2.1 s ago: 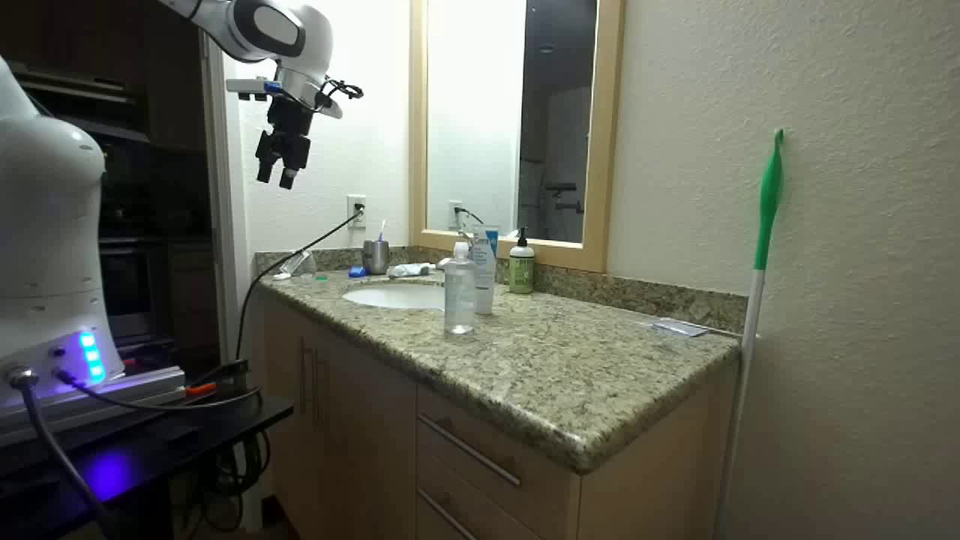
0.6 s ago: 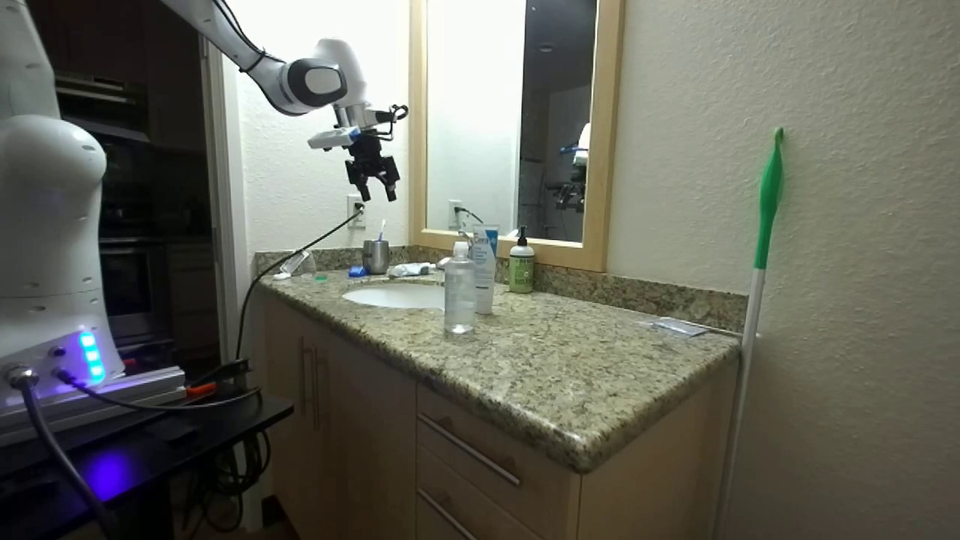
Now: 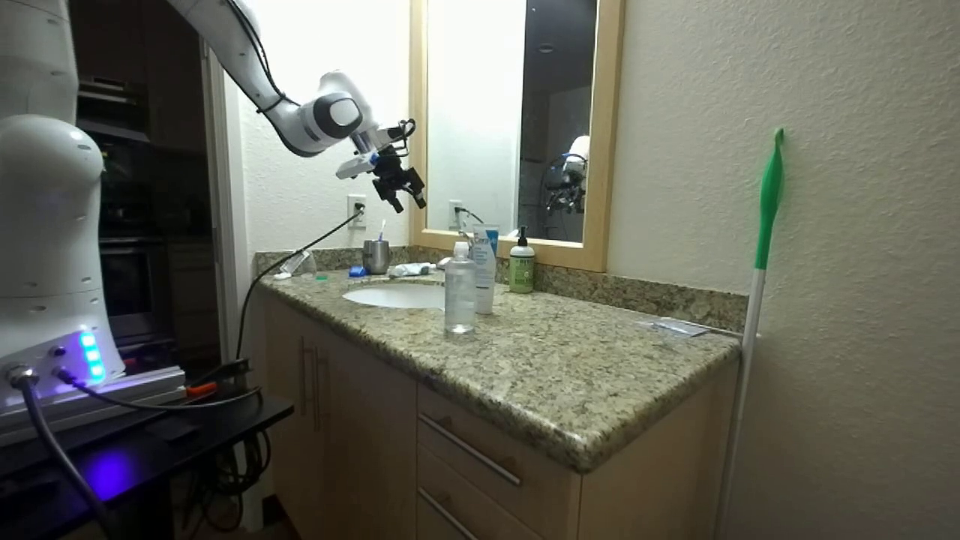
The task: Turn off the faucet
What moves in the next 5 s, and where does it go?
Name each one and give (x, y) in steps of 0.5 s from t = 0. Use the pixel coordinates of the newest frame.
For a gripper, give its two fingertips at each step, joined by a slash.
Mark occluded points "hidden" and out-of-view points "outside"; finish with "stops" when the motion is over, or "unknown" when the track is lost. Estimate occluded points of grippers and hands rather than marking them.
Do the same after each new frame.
gripper: (423, 207)/(401, 212) (469, 223)/(452, 226) (471, 218)/(456, 217) (479, 208)/(467, 205) (477, 217)/(466, 215) (477, 231)/(467, 230) (474, 236)/(465, 235) (471, 253)/(462, 251) (467, 234)/(459, 228) (470, 227)/(462, 221) (474, 237)/(467, 234)

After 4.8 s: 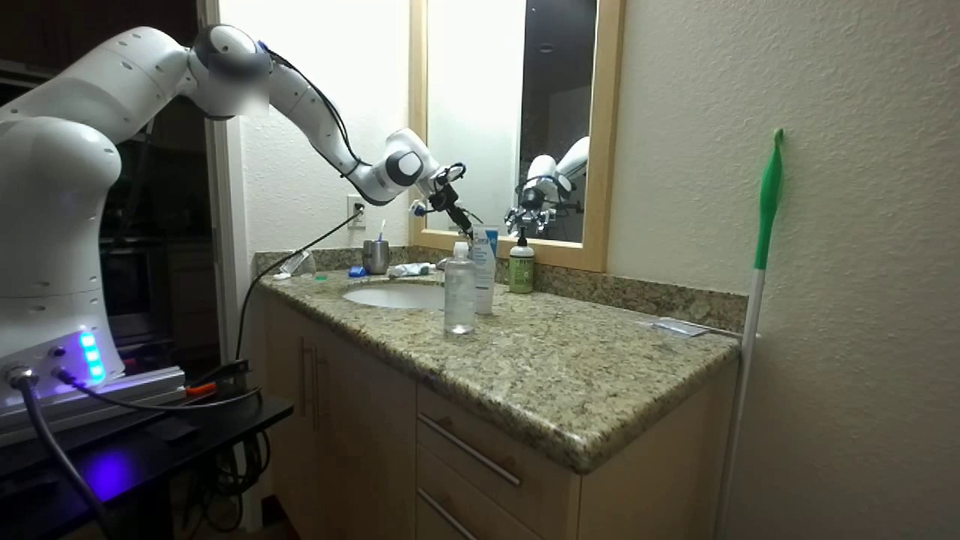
gripper: (474, 237)/(468, 234) (473, 238)/(466, 235) (466, 255)/(461, 252) (463, 256)/(459, 247) (470, 238)/(464, 227) (471, 240)/(466, 230) (475, 243)/(469, 234) (475, 245)/(469, 236) (477, 257)/(472, 246) (483, 230)/(474, 218) (477, 238)/(468, 226)

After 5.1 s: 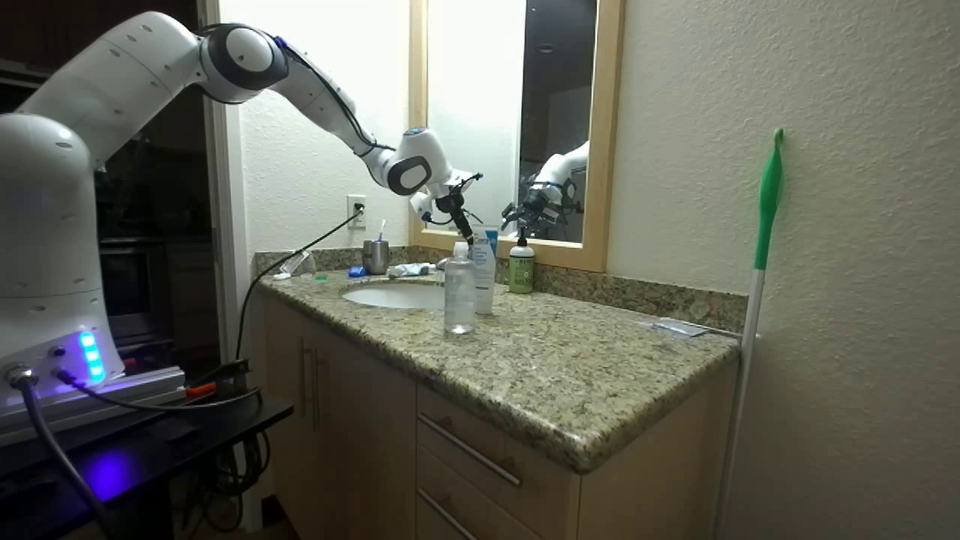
gripper: (472, 243)/(463, 231) (473, 241)/(464, 231) (478, 238)/(469, 228) (481, 247)/(472, 239) (474, 249)/(465, 239) (452, 267)/(446, 258) (450, 264)/(446, 254) (450, 244)/(448, 231) (456, 247)/(452, 236) stops

